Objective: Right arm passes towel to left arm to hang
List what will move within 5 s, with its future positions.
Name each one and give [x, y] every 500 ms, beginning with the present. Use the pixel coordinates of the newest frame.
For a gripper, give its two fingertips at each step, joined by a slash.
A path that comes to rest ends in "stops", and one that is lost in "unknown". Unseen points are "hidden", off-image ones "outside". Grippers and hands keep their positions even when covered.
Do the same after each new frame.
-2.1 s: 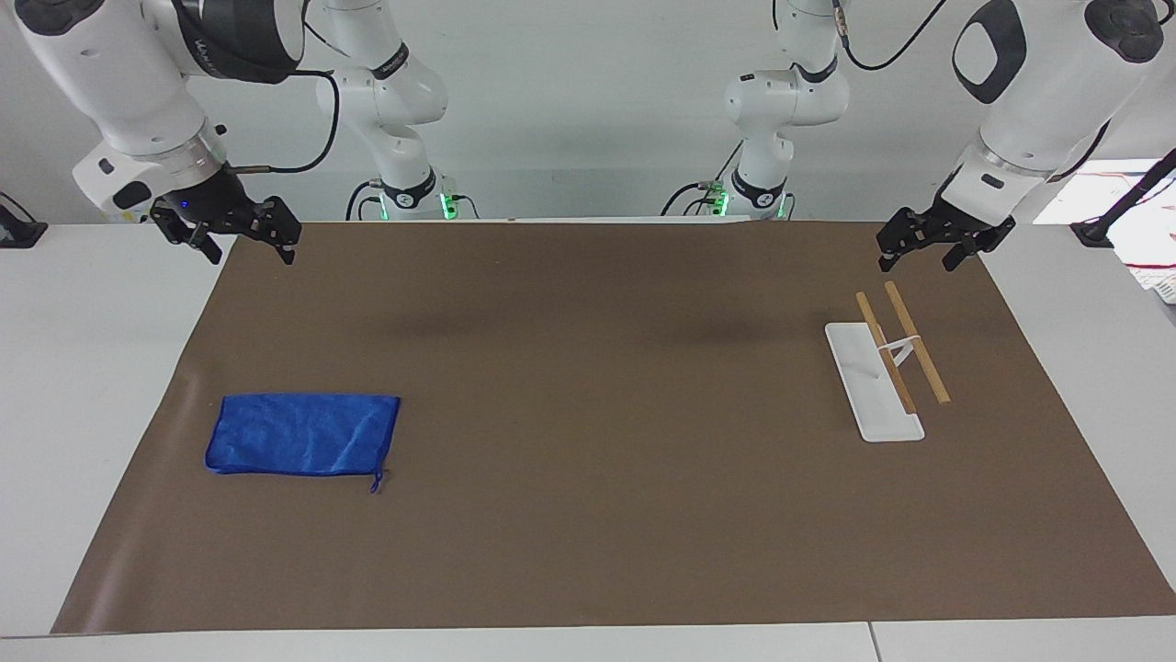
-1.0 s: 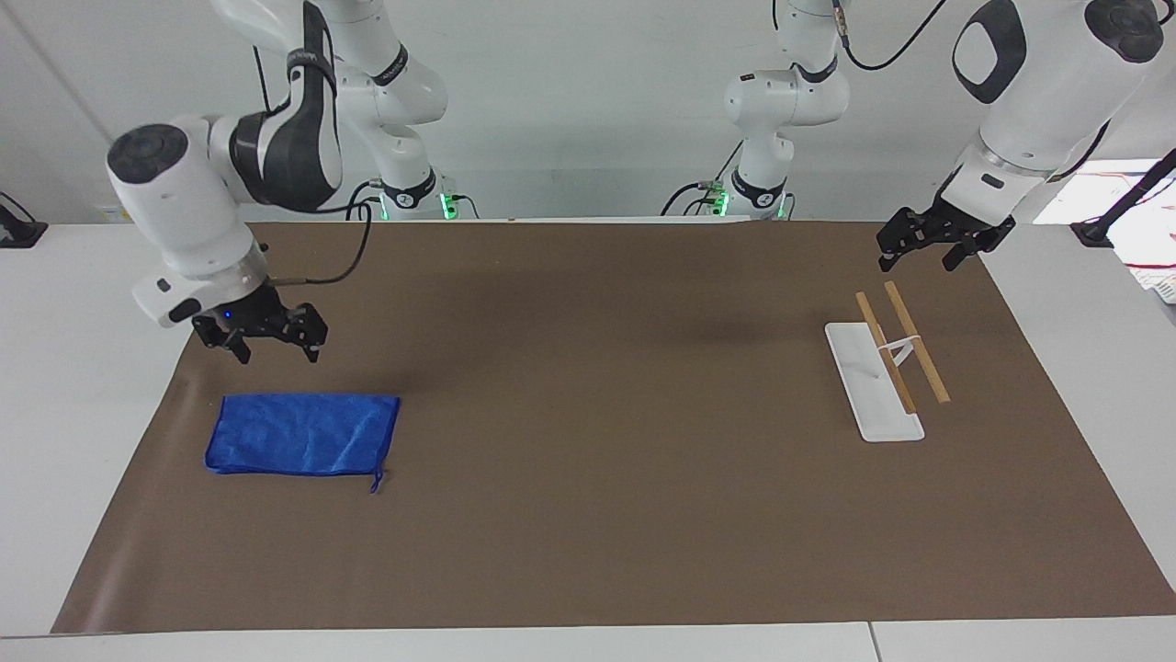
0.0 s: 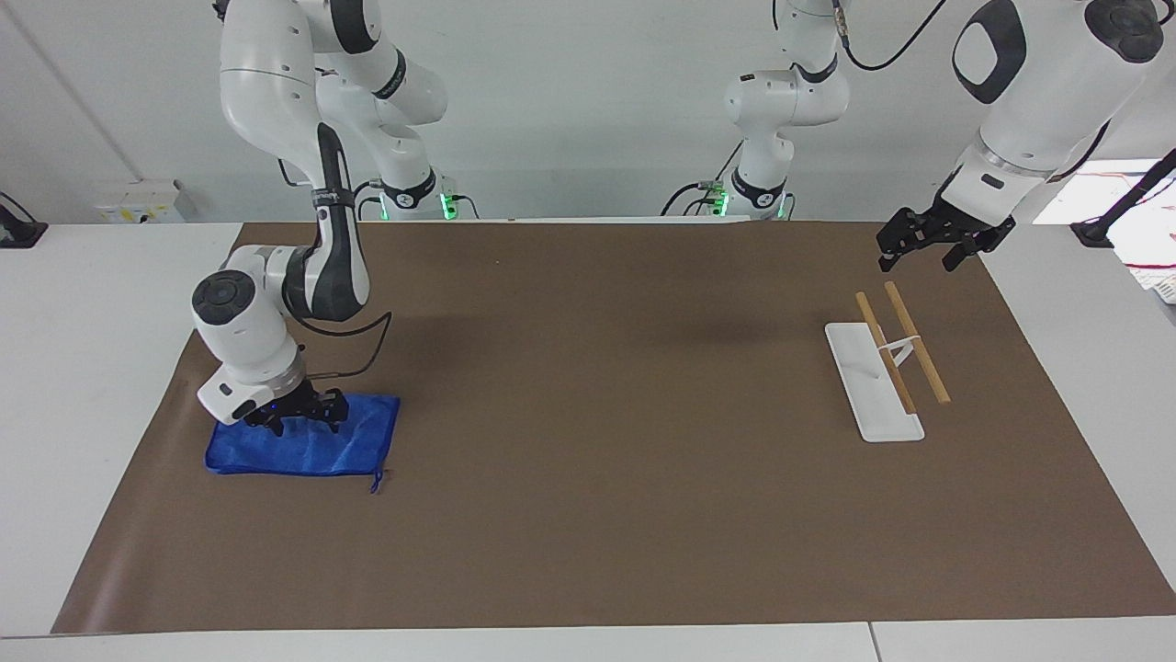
blue towel: [303, 434] [303, 434] [315, 433] [363, 423] [481, 397] [609, 370] [684, 350] [700, 340] [698, 340] [696, 340] [711, 353]
robot's left gripper: [887, 267]/[946, 266] [887, 267]/[946, 266] [887, 267]/[946, 266] [887, 267]/[946, 266] [887, 266]/[946, 265] [854, 293]/[899, 285] [772, 353]/[794, 329] [732, 375]/[748, 345] [722, 379]/[734, 348] [716, 368]/[717, 363] [732, 366]/[732, 366]
robot's right gripper: [282, 433]/[334, 430] [282, 432]/[329, 429] [308, 427]/[314, 427] [341, 408]/[343, 408] [468, 376]/[469, 377] [602, 355]/[604, 355] [696, 324]/[697, 325] stops

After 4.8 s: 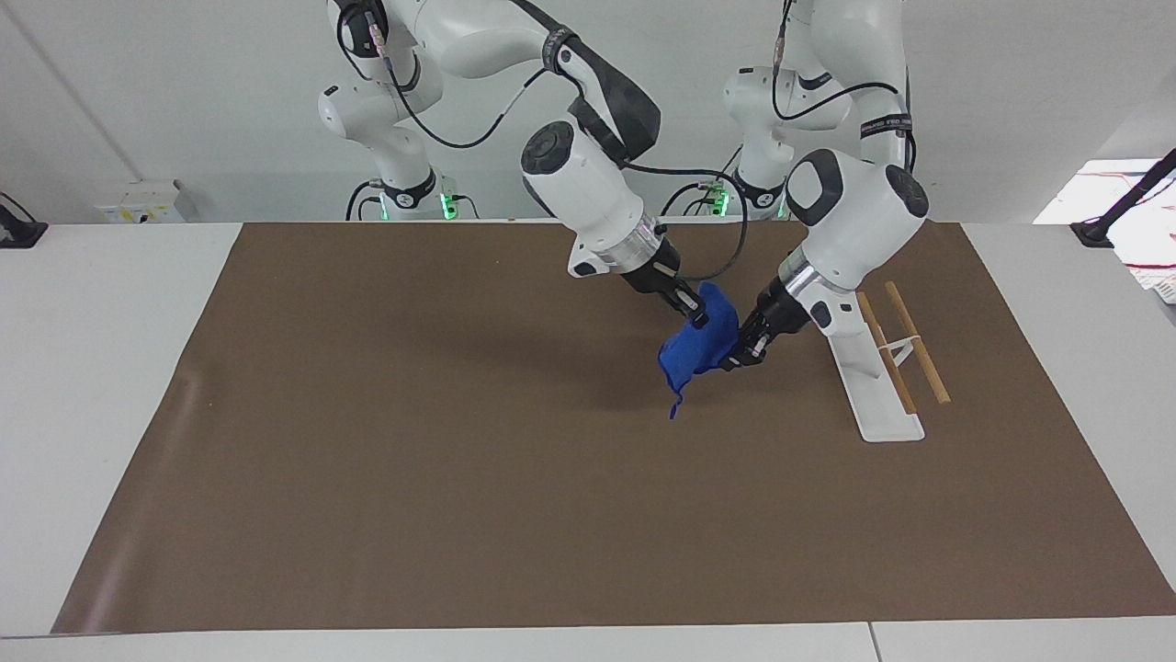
blue towel: [700, 340] [734, 377] [810, 365] [882, 349] [912, 342] [913, 341] [900, 348] [888, 358] stops
robot's left gripper: [724, 367]/[724, 366] [777, 361]/[777, 360] [853, 344]/[853, 344] [953, 319]/[952, 318] [995, 308]/[994, 308] [998, 311]/[997, 310] [1005, 317]/[995, 309] [1047, 311]/[1021, 285] [972, 328]/[997, 306] [951, 292]/[1005, 282] [901, 269]/[961, 268]
robot's right gripper: [702, 323]/[703, 324] [687, 320]/[707, 335] [548, 363]/[599, 377] [336, 359]/[397, 365] [223, 278]/[292, 284] [223, 260]/[290, 266] [233, 253]/[300, 258] [226, 255]/[292, 260] stops

